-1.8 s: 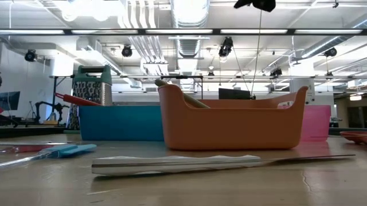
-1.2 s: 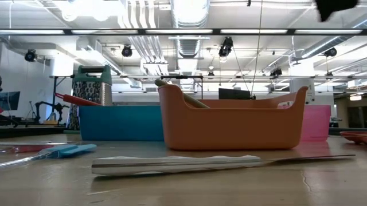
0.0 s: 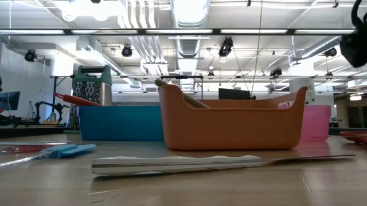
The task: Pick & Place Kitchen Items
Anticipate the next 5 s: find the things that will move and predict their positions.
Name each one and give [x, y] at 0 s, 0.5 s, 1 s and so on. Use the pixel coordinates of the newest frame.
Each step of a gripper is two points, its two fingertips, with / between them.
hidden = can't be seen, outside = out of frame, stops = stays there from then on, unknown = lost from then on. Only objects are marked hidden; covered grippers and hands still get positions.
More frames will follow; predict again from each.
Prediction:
orange plastic basket: [232, 122] [232, 122] [232, 122] [232, 122] [232, 122] [232, 122] [226, 122] [219, 122] stops
red spatula with wooden handle: hidden hidden hidden hidden hidden hidden hidden [325, 25] [310, 1] hidden hidden
green-handled utensil: [192, 101] [192, 101] [192, 101] [192, 101] [192, 101] [192, 101] [186, 101] [178, 101] stops
robot's right gripper: outside outside outside outside outside outside outside [312, 20]/[312, 22] outside outside outside

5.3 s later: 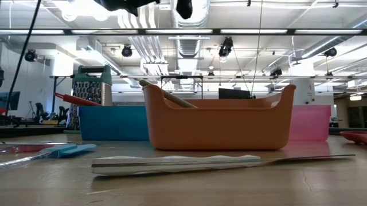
orange plastic basket: [219, 122] [219, 122] [219, 122] [219, 122] [219, 122] [219, 122] [219, 122] [218, 121] [213, 118] [212, 120] [211, 122]
red spatula with wooden handle: hidden hidden hidden hidden hidden hidden [183, 52] [174, 74] [173, 101] [177, 103] [182, 105]
green-handled utensil: [178, 101] [178, 101] [178, 101] [178, 101] [178, 101] [178, 101] [178, 101] [177, 101] [173, 99] [172, 101] [171, 103]
robot's left gripper: outside outside outside outside outside [158, 13]/[160, 7] [146, 46]/[148, 41] [148, 68]/[151, 64] [146, 94]/[149, 91] [159, 77]/[172, 55] outside
robot's right gripper: outside outside outside outside [268, 5]/[270, 9] [297, 21]/[300, 24] [298, 22]/[300, 24] [297, 24]/[299, 26] stops

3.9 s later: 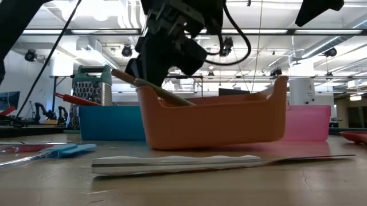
red spatula with wooden handle: [172, 100] [176, 102] [181, 104] stops
robot's left gripper: [146, 93]/[149, 90] [152, 83]/[164, 63] [189, 17]/outside outside outside outside outside outside outside [150, 32]/[159, 26] [164, 59]/[174, 57]
robot's right gripper: [297, 25]/[298, 26] [297, 25]/[299, 27] [298, 26]/[299, 27] [299, 31]/[301, 33] [306, 23]/[306, 25] outside outside outside outside outside outside

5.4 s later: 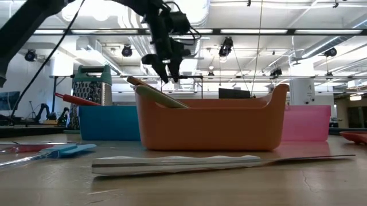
orange spatula with clear handle: hidden hidden hidden hidden hidden hidden hidden [166, 98] [161, 48] hidden hidden
robot's left gripper: [165, 80]/[174, 79] [162, 96]/[171, 96] [161, 106]/[169, 106] [154, 116]/[161, 117] [157, 122]/[164, 121] [152, 131]/[159, 132] [159, 128]/[159, 128] [168, 88]/[169, 88] [165, 25]/[166, 24] outside outside
robot's right gripper: outside [333, 7]/[333, 7] stops

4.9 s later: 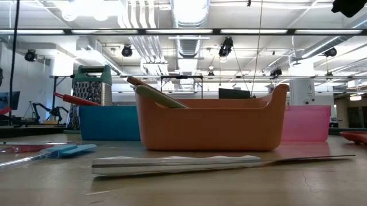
robot's right gripper: [335, 10]/[334, 10] [334, 10]/[334, 10] [334, 10]/[334, 10] [332, 9]/[332, 9] outside outside outside outside outside outside [285, 13]/[285, 13]

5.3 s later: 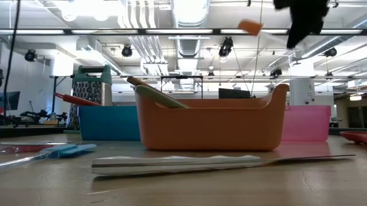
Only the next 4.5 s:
orange spatula with clear handle: [272, 36] [264, 90] hidden hidden hidden hidden hidden hidden hidden hidden
robot's right gripper: [288, 51]/[288, 51] [286, 100]/[286, 100] [290, 137]/[290, 137] [267, 116]/[268, 118] [275, 62]/[274, 63] [283, 39]/[284, 41] [284, 67]/[286, 67] [272, 92]/[273, 93] [267, 116]/[267, 117] [259, 125]/[259, 126]

